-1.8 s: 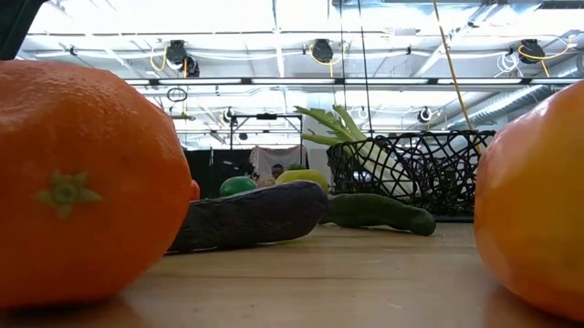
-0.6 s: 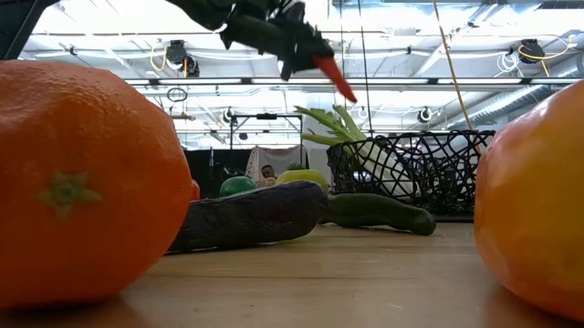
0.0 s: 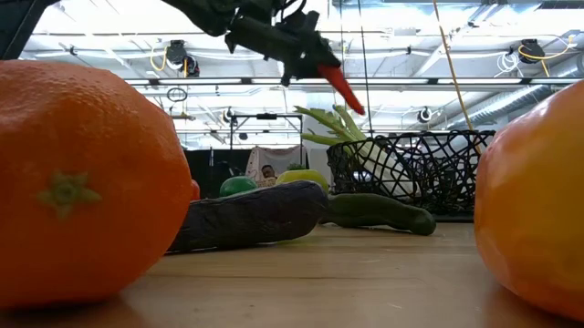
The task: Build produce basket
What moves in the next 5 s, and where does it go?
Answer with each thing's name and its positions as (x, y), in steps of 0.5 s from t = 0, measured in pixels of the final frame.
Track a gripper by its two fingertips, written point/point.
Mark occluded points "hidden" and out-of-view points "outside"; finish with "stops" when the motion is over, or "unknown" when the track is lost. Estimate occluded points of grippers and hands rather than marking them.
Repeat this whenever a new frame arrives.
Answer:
orange carrot with green leaves: (334, 80) (343, 105) (352, 130) (360, 147) (363, 154) (358, 159) (355, 161) stops
robot's left gripper: (337, 72)/(342, 63) (359, 101)/(366, 94) (359, 114)/(366, 109) (365, 130)/(372, 127) (366, 139)/(373, 137) (363, 147)/(373, 144) (361, 134)/(375, 132) (360, 102)/(372, 102) (330, 51)/(343, 47) (297, 45)/(310, 32) (289, 13)/(297, 1)

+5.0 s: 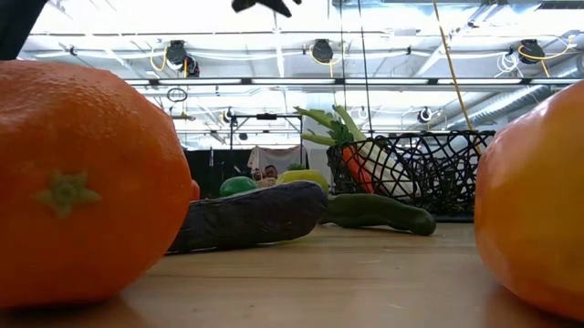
robot's left gripper: (289, 13)/(297, 1) outside (163, 57)/(164, 40) (98, 98)/(96, 86) outside outside outside outside outside outside outside

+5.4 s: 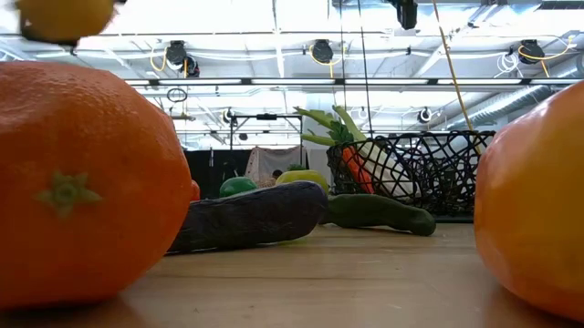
robot's left gripper: (88, 29)/outside outside outside outside outside outside outside outside outside outside outside

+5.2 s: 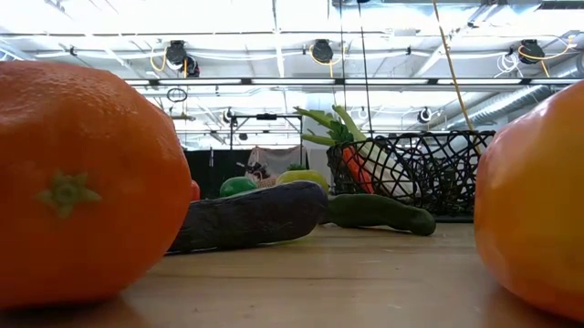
yellow lemon: hidden hidden (372, 13) (402, 79) (422, 130) (437, 162) (452, 180) (447, 188) stops
robot's left gripper: outside outside (241, 32)/outside (240, 44)/(257, 9) (239, 46)/(255, 10) (242, 37)/outside (242, 30)/outside (222, 36)/outside (150, 115)/(173, 101) (147, 157)/(174, 155) (146, 167)/(181, 164)
robot's right gripper: outside outside outside/(383, 11) (400, 78)/(417, 91) (418, 124)/(439, 131) (423, 153)/(445, 160) (408, 131)/(435, 146) (391, 63)/(408, 92) (385, 21)/(398, 56) (385, 28)/(397, 60) (384, 36)/(393, 63)

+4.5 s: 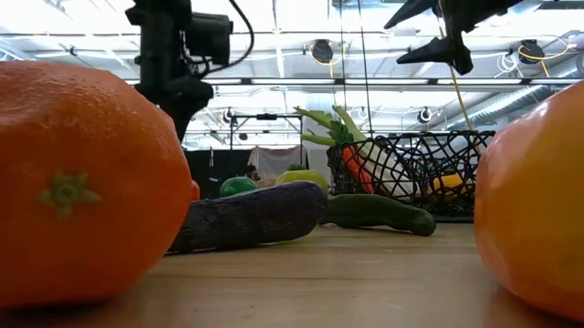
red tomato: (181, 194) (181, 194) (181, 194) (183, 191) (184, 176) hidden hidden hidden hidden hidden hidden
robot's left gripper: (147, 157)/(174, 155) (146, 167)/(181, 164) (163, 175)/(197, 172) (155, 195)/(187, 199) (168, 162)/(197, 154) (224, 55)/(243, 12) outside outside outside outside outside
robot's right gripper: (385, 28)/(397, 60) (384, 36)/(393, 63) (385, 38)/(391, 64) (385, 37)/(391, 65) (377, 12)/(383, 46) outside/(357, 15) outside outside outside outside outside

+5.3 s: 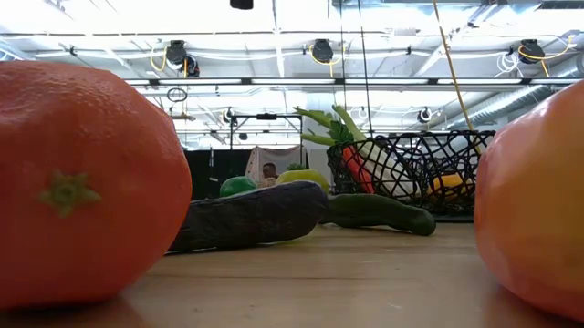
red tomato: hidden hidden hidden hidden hidden (387, 0) (403, 55) (420, 120) (414, 144) (409, 168) (404, 187)
robot's left gripper: outside outside outside outside outside (187, 40)/outside (198, 56)/(222, 17) (223, 46)/(244, 3) (231, 31)/outside (230, 6)/outside (223, 14)/outside
robot's right gripper: outside outside outside outside outside outside (420, 44)/(446, 61) (396, 125)/(425, 143) (398, 138)/(425, 153) (394, 125)/(424, 141) outside/(392, 44)

